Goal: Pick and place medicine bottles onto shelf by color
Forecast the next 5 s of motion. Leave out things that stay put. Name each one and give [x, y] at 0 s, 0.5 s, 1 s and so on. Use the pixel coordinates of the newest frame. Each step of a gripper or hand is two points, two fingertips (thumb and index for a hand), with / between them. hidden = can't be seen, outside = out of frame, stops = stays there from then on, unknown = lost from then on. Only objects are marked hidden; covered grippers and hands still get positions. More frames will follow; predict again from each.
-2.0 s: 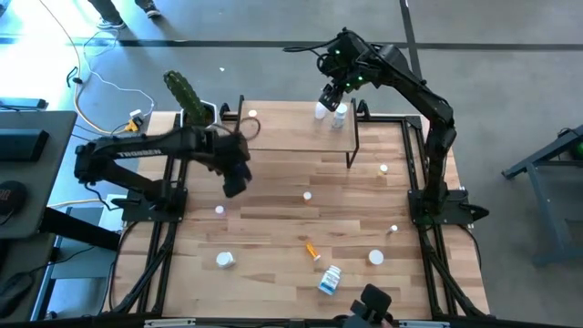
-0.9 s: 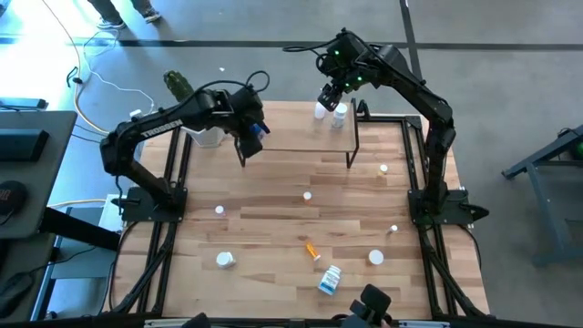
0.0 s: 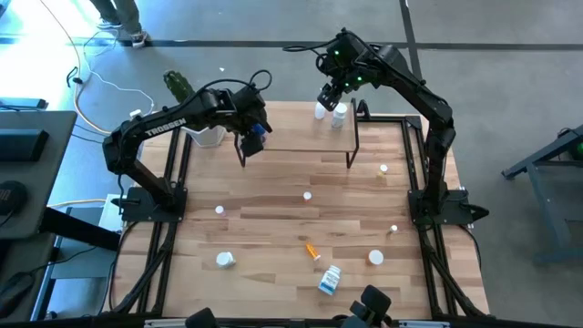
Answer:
robot's left gripper: [250, 123]/[256, 137] [248, 121]/[254, 135] [242, 131]/[248, 145] [238, 165]/[241, 180] [237, 180]/[238, 195] [236, 187]/[236, 203] [235, 193]/[234, 210] stops
robot's right gripper: [324, 93]/[332, 84] [323, 98]/[330, 89] [312, 123]/[317, 113] [311, 162]/[315, 150] [322, 203]/[328, 191] [346, 236]/[353, 224] [355, 251]/[362, 239] [362, 258]/[366, 244] [390, 249]/[395, 236] [387, 258]/[385, 244] [388, 261]/[387, 247]

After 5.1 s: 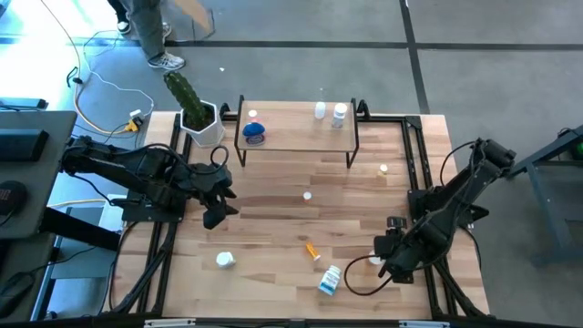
large amber pill bottle: [374, 258] [374, 258] [373, 259] [372, 259] [372, 258] hidden hidden hidden [363, 251] stops
robot's left gripper: [235, 198]/[238, 212] [236, 198]/[237, 212] [236, 198]/[237, 212] [235, 198]/[237, 212] [235, 197]/[237, 212] [235, 197]/[237, 212] [235, 197]/[237, 212] [235, 198]/[236, 213] [236, 197]/[236, 213] [238, 187]/[240, 203] [238, 182]/[241, 198]
robot's right gripper: [387, 261]/[386, 248] [386, 264]/[385, 250] [380, 260]/[380, 247] [378, 262]/[379, 249] [376, 261]/[377, 248] [375, 264]/[377, 251] [374, 269]/[377, 257] [351, 270]/[356, 259] [314, 249]/[318, 240] [303, 218]/[306, 206] [305, 199]/[308, 187]

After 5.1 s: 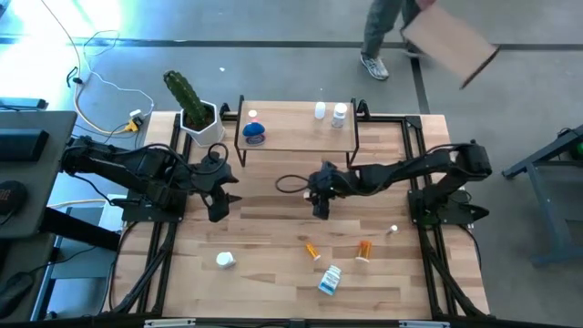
small orange bottle with white cap: [307, 198] hidden hidden hidden [300, 182] [297, 147] [303, 114] [311, 111] [312, 117] hidden hidden
human hand: outside outside outside outside outside outside outside outside outside [6, 294]/[27, 287] [12, 276]/[32, 280]
robot's left gripper: [238, 182]/[241, 198] [238, 180]/[242, 195] [238, 179]/[242, 194] [238, 179]/[242, 194] [238, 169]/[244, 184] [241, 147]/[250, 160] [246, 107]/[256, 121] [235, 77]/[248, 89] stops
robot's right gripper: [305, 199]/[308, 188] [305, 203]/[308, 192] [304, 202]/[306, 193] [305, 199]/[306, 194] [297, 185]/[298, 180] [291, 149]/[293, 145] [299, 108]/[302, 104] [310, 114]/[314, 111] [306, 128]/[310, 125] [307, 129]/[311, 126] [305, 133]/[311, 128]

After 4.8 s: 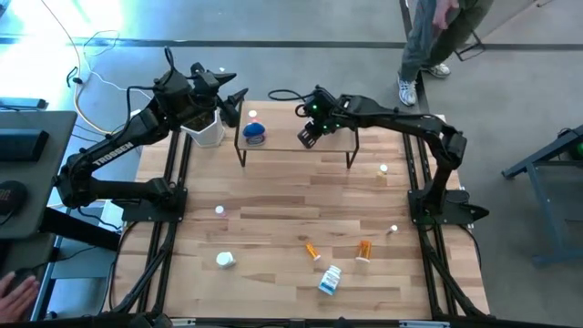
robot's left gripper: [237, 75]/[247, 89] [237, 81]/[247, 95] [235, 97]/[243, 111] [231, 124]/[238, 137] [226, 168]/[231, 182] [219, 192]/[223, 206] [214, 200]/[218, 213] [218, 202]/[222, 215] [218, 203]/[222, 215] [219, 206]/[221, 212] [223, 208]/[225, 214]
robot's right gripper: [306, 131]/[311, 127] [305, 133]/[311, 128] [308, 128]/[314, 123] [308, 126]/[314, 121] [310, 123]/[315, 117] stops

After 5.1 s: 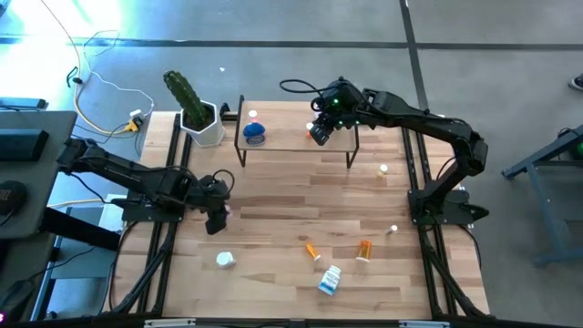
small pink bottle with white cap: [227, 210] [245, 174] [233, 102] [241, 60] [259, 68] hidden hidden hidden hidden hidden [275, 119]
robot's left gripper: [227, 206]/[228, 212] [241, 167]/[243, 174] [231, 92]/[235, 99] [236, 53]/[241, 60] [262, 70]/[266, 76] [275, 95]/[279, 100] [277, 111]/[281, 116] [274, 116]/[277, 121] [273, 115]/[278, 123] [269, 109]/[275, 119] [261, 116]/[266, 126]
robot's right gripper: [313, 123]/[319, 117] [313, 123]/[319, 117] [314, 121]/[319, 116] [319, 112]/[326, 108] [323, 109]/[330, 105] [332, 107]/[339, 103] [334, 110]/[341, 105] [334, 109]/[341, 105] [334, 110]/[341, 105] [330, 112]/[336, 108] [323, 127]/[329, 123]

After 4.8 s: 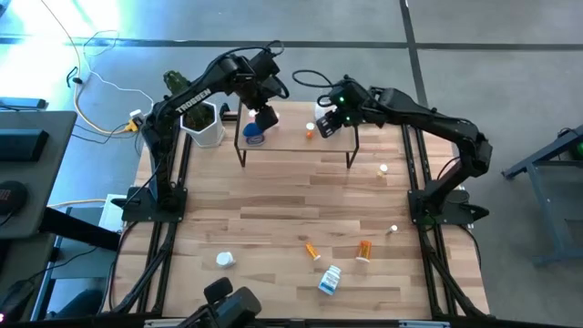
slim vial with white cap: [392, 230] [392, 230] [392, 230] [392, 230] hidden hidden hidden hidden hidden hidden [347, 185]
robot's left gripper: [264, 109]/[269, 119] [260, 130]/[264, 140] [255, 141]/[260, 152] [251, 175]/[256, 186] [251, 199]/[255, 211] [257, 206]/[261, 218] [259, 205]/[263, 217] [259, 205]/[263, 216] [260, 197]/[265, 208] [263, 178]/[267, 190] [263, 163]/[266, 174]
robot's right gripper: [325, 119]/[332, 115] [327, 143]/[333, 138] [335, 180]/[340, 173] [346, 211]/[351, 203] [374, 228]/[380, 222] [390, 228]/[397, 224] [389, 228]/[397, 225] [389, 231]/[395, 228] [388, 233]/[391, 232] [366, 218]/[369, 216] [351, 185]/[354, 183]

